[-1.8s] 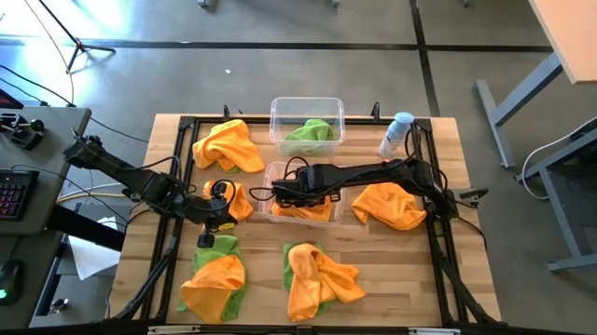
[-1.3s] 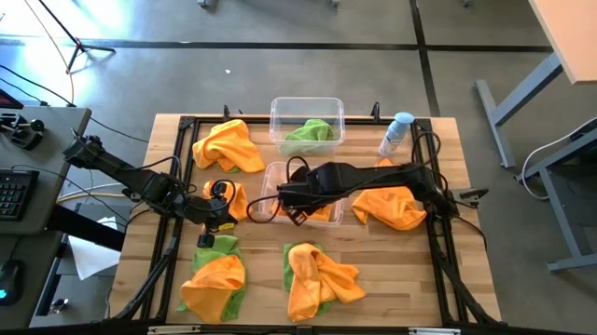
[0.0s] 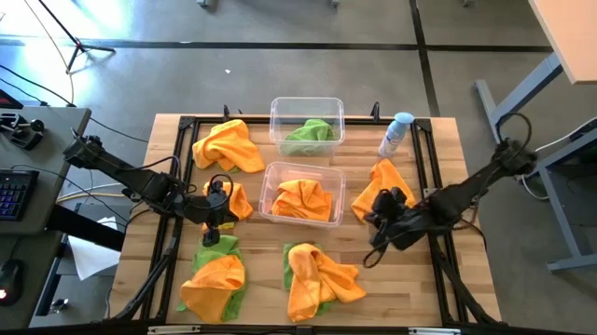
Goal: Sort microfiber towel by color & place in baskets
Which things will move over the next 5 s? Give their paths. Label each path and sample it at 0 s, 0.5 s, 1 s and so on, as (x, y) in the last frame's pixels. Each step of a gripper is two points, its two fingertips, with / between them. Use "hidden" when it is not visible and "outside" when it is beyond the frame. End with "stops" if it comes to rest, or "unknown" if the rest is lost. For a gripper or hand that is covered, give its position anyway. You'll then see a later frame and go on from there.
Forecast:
orange microfiber towel: (214, 288) (214, 288) (214, 288) (214, 288) (214, 288) (214, 288) (214, 288) (214, 288) (214, 287) (217, 277) (225, 253)
green microfiber towel: (219, 253) (219, 253) (219, 253) (219, 253) (219, 253) (219, 253) (219, 253) (219, 253) (219, 253) (221, 255) (232, 262)
robot's left gripper: (239, 219)/(239, 219) (243, 216)/(243, 216) (244, 213)/(244, 213) (242, 221)/(242, 221) (233, 246)/(233, 246) (229, 265)/(232, 268) (204, 284)/(212, 289) (197, 281)/(204, 287) (202, 289)/(203, 289) (213, 268)/(213, 268) (230, 236)/(230, 236)
robot's right gripper: (364, 218)/(364, 218) (376, 217)/(376, 217) (378, 215)/(378, 215) (378, 213)/(378, 213) stops

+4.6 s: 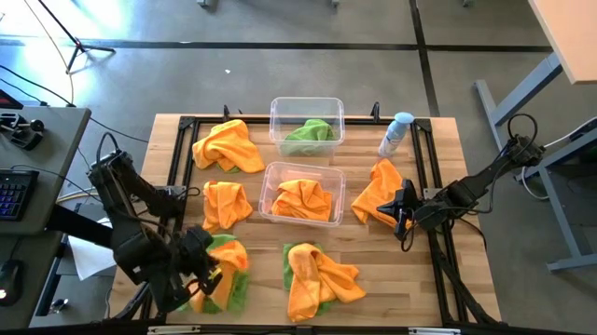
orange microfiber towel: (217, 274) (227, 248) (241, 200) (260, 172) (284, 175) (303, 179) (304, 184) (304, 193) (303, 197) stops
green microfiber towel: (222, 255) (235, 263) (237, 252) (239, 245) stops
robot's left gripper: (219, 260)/(219, 260) (233, 229)/(233, 229) (229, 177)/(229, 177) (256, 129)/(256, 129) (285, 138)/(285, 138) (302, 147)/(302, 147) (292, 161)/(292, 161) (296, 180)/(296, 180) (302, 194)/(302, 194) (303, 207)/(303, 207) (305, 216)/(306, 217)

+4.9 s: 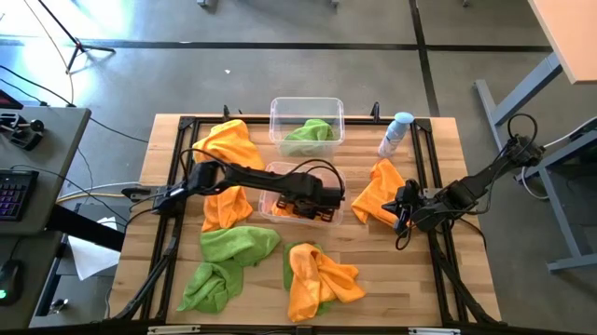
robot's left gripper: (305, 214)/(306, 214) (303, 215)/(309, 217) (304, 200)/(311, 201) (297, 185)/(303, 190) (292, 191)/(292, 192) (259, 197)/(259, 197) (242, 206)/(242, 206) (238, 216)/(238, 216) (244, 223)/(246, 229) (246, 240)/(249, 247) (234, 244)/(238, 251)
robot's right gripper: (382, 207)/(382, 207) (383, 209)/(383, 209) (383, 210)/(383, 210) (382, 210)/(382, 210) (374, 210)/(374, 210) (362, 217)/(362, 217) (347, 237)/(347, 237) (359, 251)/(359, 251) (367, 255)/(367, 255) (380, 239)/(380, 239) (384, 228)/(384, 228)

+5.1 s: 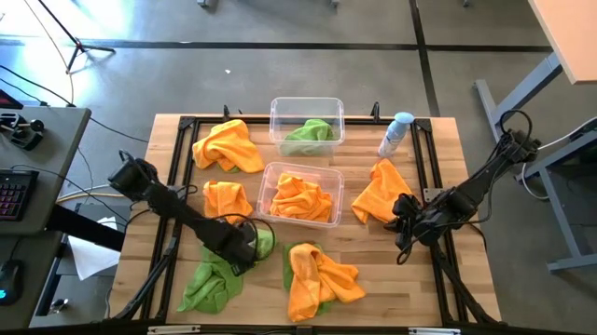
green microfiber towel: (240, 247) (243, 248) (239, 214) (234, 180) (271, 125) (309, 103) (321, 112) (319, 120) (315, 125) stops
robot's left gripper: (234, 246)/(237, 252) (237, 253)/(237, 253) (224, 232)/(224, 232) (218, 179)/(218, 179) (253, 123)/(253, 123) (296, 96)/(296, 96) (311, 108)/(311, 108) (303, 124)/(303, 124) (309, 127)/(310, 128) (310, 127)/(315, 128) (309, 115)/(313, 118)
robot's right gripper: (385, 227)/(385, 227) (386, 226)/(386, 226) (385, 224)/(385, 224) (382, 216)/(382, 216) (381, 210)/(381, 210) (381, 200)/(381, 200) (381, 198)/(381, 198) (381, 195)/(381, 195) (381, 198)/(381, 198) stops

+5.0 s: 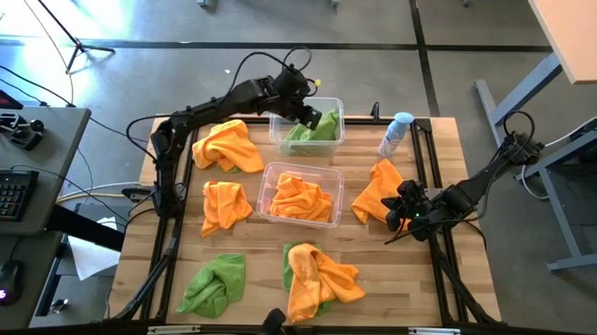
orange microfiber towel: (319, 281) (319, 281) (319, 281) (319, 281) (319, 281) (319, 281) (319, 281) (319, 281) (319, 281) (319, 276) (312, 246)
robot's left gripper: (309, 115)/(313, 118) (308, 146)/(308, 146) (303, 195)/(303, 195) (292, 227)/(292, 227) (258, 239)/(258, 239) (233, 243)/(233, 243) stops
robot's right gripper: (381, 200)/(381, 200) (381, 208)/(381, 208) (382, 211)/(382, 211) (369, 221)/(369, 221) (356, 243)/(356, 243) (335, 269)/(335, 269) (323, 275)/(323, 275) (313, 272)/(324, 266) (314, 274)/(320, 271) (318, 276)/(318, 275) (319, 245)/(319, 245)

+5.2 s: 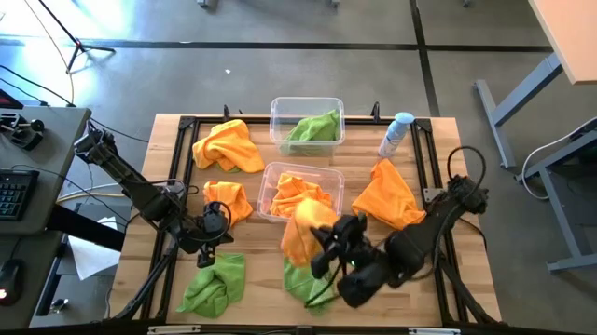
orange microfiber towel: (309, 232) (282, 189) (293, 187) (298, 192) (302, 196) stops
robot's left gripper: (233, 240)/(233, 240) (233, 240)/(233, 240) (234, 238)/(234, 238) (234, 238)/(234, 238) (234, 238)/(234, 238) (234, 238)/(234, 238) (234, 238)/(234, 238) (234, 238)/(234, 238) (234, 238)/(234, 238) (238, 231)/(238, 231) (245, 212)/(246, 213)
robot's right gripper: (313, 228)/(313, 227) (290, 174)/(290, 174) (298, 176)/(298, 176) (289, 191)/(289, 191) (297, 197)/(297, 197) (299, 203)/(299, 203) (300, 202)/(301, 202) (302, 196)/(310, 196) (319, 211)/(329, 204) (345, 219)/(345, 218) (381, 216)/(381, 216)

